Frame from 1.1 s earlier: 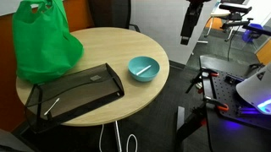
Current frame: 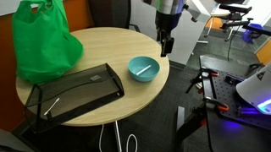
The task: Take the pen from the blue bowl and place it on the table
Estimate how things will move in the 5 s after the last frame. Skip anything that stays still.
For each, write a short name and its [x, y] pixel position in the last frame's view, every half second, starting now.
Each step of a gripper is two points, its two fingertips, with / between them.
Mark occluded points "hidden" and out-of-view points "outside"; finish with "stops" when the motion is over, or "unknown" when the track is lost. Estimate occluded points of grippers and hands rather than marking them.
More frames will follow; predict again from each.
white pen: [143, 71] [143, 71] [143, 71] [143, 71] [143, 70] [143, 68] [149, 56] [159, 46] [161, 49] [161, 55] [160, 57]
gripper: [158, 41]/[162, 56] [143, 55]/[153, 66] [139, 64]/[151, 71] [138, 70]/[147, 75] [139, 74]/[142, 75] [138, 72]/[140, 73] [145, 59]/[147, 60] [155, 47]/[155, 48] [157, 50]/[157, 51] [157, 55]/[156, 56] [158, 55]/[154, 57]

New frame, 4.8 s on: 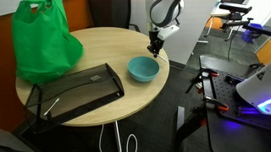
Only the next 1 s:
gripper: [157, 56]/[155, 57] [160, 52]/[151, 54] [162, 48]/[149, 51]

